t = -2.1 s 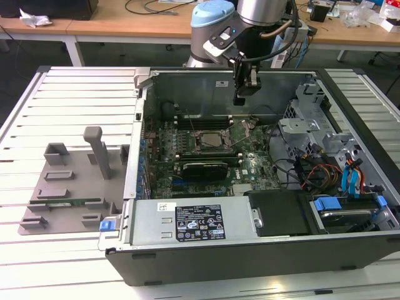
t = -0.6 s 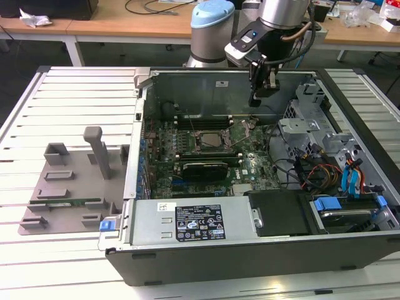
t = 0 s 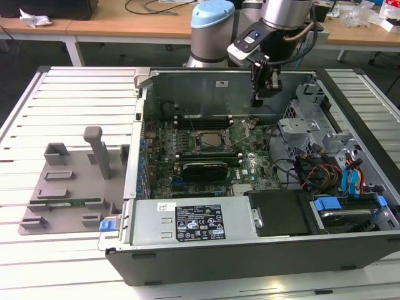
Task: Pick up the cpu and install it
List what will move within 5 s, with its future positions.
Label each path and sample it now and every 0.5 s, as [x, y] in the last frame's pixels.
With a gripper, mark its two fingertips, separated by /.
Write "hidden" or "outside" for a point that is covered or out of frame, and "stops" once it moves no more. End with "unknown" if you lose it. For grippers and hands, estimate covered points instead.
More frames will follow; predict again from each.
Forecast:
gripper: [254, 109]/[254, 109] [257, 110]/[257, 110] [257, 113]/[257, 113] [257, 116]/[257, 116] [258, 119]/[258, 119] [259, 121]/[259, 121] [259, 123]/[259, 123] [258, 127]/[258, 127] [251, 129]/[251, 129] [244, 130]/[244, 129] [240, 130]/[240, 130]

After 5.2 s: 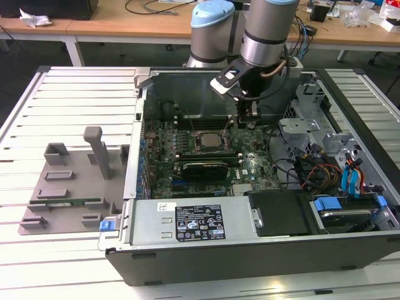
metal CPU socket retention bracket: [231, 130] [229, 129] [227, 129] [225, 129] [217, 135] [212, 140] stops
gripper: [239, 130]/[239, 130] [237, 130]/[237, 130] [235, 130]/[235, 130] [232, 130]/[232, 130] [229, 131]/[229, 130] [226, 131]/[226, 131] [222, 133]/[222, 133] [215, 134]/[215, 134] [209, 135]/[209, 135] [205, 136]/[205, 135] [200, 136]/[200, 136]

